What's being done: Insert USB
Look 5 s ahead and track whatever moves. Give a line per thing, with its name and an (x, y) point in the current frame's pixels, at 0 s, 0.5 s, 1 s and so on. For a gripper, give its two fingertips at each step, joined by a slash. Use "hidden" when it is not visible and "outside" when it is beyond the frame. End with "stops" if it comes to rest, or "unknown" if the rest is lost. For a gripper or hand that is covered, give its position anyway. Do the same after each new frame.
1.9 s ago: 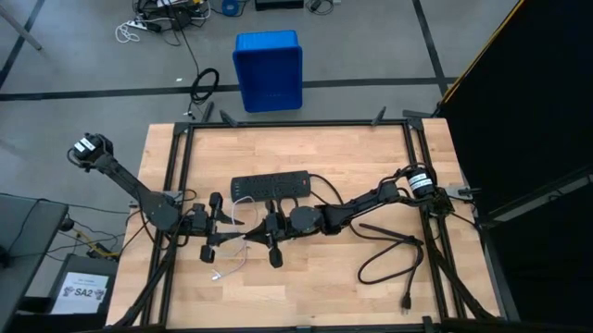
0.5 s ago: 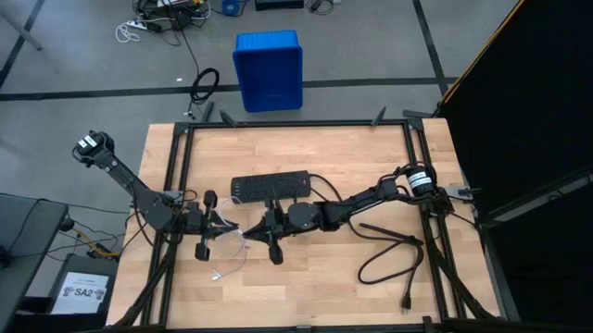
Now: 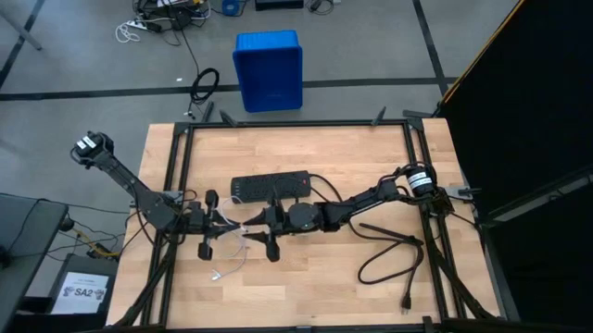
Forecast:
robot's left gripper: (240, 225)/(240, 225) (241, 226)/(241, 226) (241, 228)/(241, 228) (240, 226)/(239, 233) (239, 220)/(238, 229) (233, 214)/(232, 222) (231, 218)/(229, 225) (232, 215)/(231, 222) (237, 216)/(236, 223) (245, 216)/(245, 224) (244, 217)/(243, 225)
robot's right gripper: (243, 236)/(243, 226) (243, 231)/(244, 228) (243, 232)/(243, 232) (243, 230)/(243, 230) (242, 229)/(242, 229) (241, 229)/(241, 229) (239, 225)/(239, 225) stops

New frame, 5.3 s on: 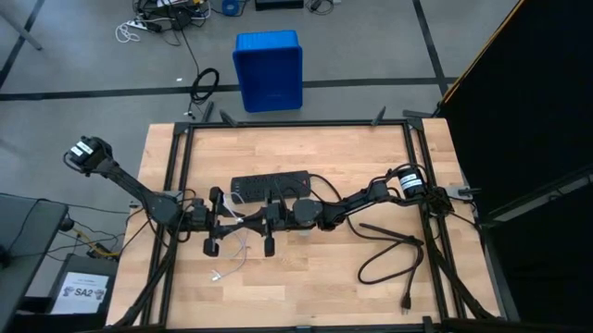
robot's left gripper: (245, 216)/(245, 224) (237, 215)/(236, 223) (239, 217)/(238, 224) (242, 215)/(241, 222) (244, 217)/(244, 218) (245, 218)/(245, 218) (247, 220)/(247, 221) (253, 226)/(253, 227) stops
robot's right gripper: (238, 223)/(238, 223) (238, 226)/(238, 226) (238, 225)/(238, 225) (238, 224)/(238, 224) (238, 223)/(238, 223) (242, 230)/(242, 226) (272, 235)/(273, 225) (296, 238)/(298, 229) (302, 232)/(304, 218) (309, 236)/(302, 223) (312, 232)/(304, 219)

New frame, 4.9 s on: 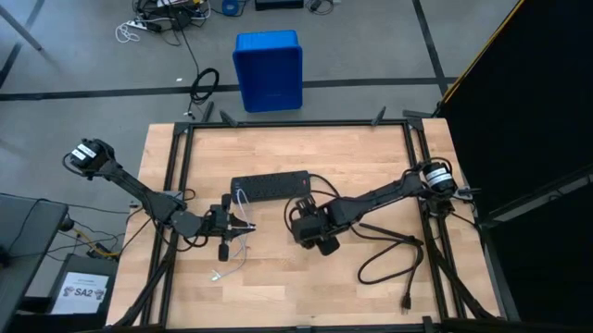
robot's right gripper: (312, 233)/(305, 220) (313, 231)/(303, 220) (313, 230)/(305, 221) (308, 227)/(305, 222) (272, 243)/(272, 242) (275, 243)/(274, 237) (287, 242)/(285, 229) (287, 237)/(290, 223) (285, 234)/(286, 228) (267, 240)/(268, 233) (284, 232)/(286, 226)

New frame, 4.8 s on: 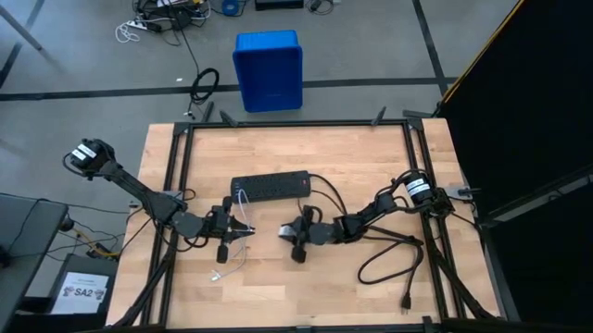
robot's right gripper: (279, 235)/(281, 229) (285, 238)/(290, 222) (287, 234)/(290, 224) (288, 234)/(291, 226) (298, 231)/(299, 224) (307, 234)/(310, 224) (307, 232)/(310, 222) (299, 236)/(303, 228) (303, 236)/(305, 227) (292, 238)/(294, 225) (286, 241)/(287, 228)

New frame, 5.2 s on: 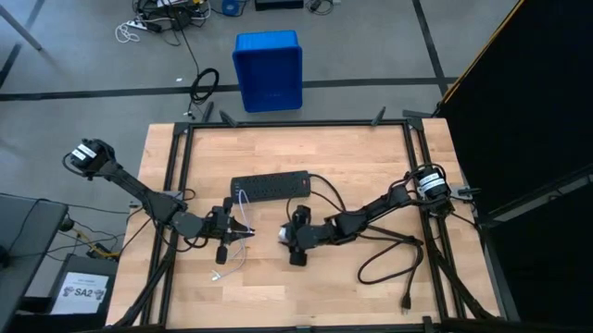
white USB charger block: (285, 234) (294, 225) (297, 222) (296, 220) (294, 219) hidden hidden hidden hidden hidden hidden
robot's right gripper: (280, 241)/(281, 227) (278, 254)/(278, 242) (292, 257)/(292, 246) (291, 233)/(295, 223) (295, 227)/(300, 217) (290, 227)/(290, 214) (292, 227)/(290, 214) (291, 228)/(288, 216) (294, 228)/(290, 216) (290, 221)/(290, 208) (297, 217)/(304, 202)

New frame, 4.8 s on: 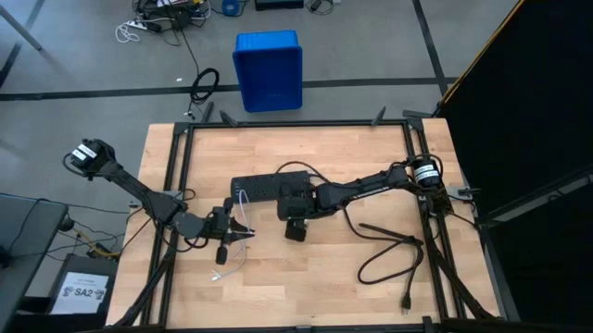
white USB cable: (238, 234) (238, 234) (238, 234) (238, 234) (238, 234) (238, 234) (239, 235) (241, 237) (246, 238) (252, 240) (252, 240)
white USB charger block: hidden hidden hidden hidden hidden hidden (266, 245) (282, 241) stops
robot's left gripper: (254, 233)/(254, 234) (254, 234)/(254, 235) (254, 234)/(254, 235) (254, 234)/(254, 235) (254, 235)/(254, 235) (254, 235)/(254, 235) (255, 233)/(255, 234) (253, 237)/(253, 238) (267, 236)/(267, 236) (279, 241)/(279, 242) (280, 242)/(280, 242)
robot's right gripper: (289, 219)/(293, 204) (297, 219)/(306, 203) (299, 226)/(309, 212) (299, 228)/(308, 215) (299, 229)/(307, 219) (300, 228)/(303, 222) (264, 244)/(266, 236) (281, 243)/(282, 235) (274, 247)/(274, 239) stops

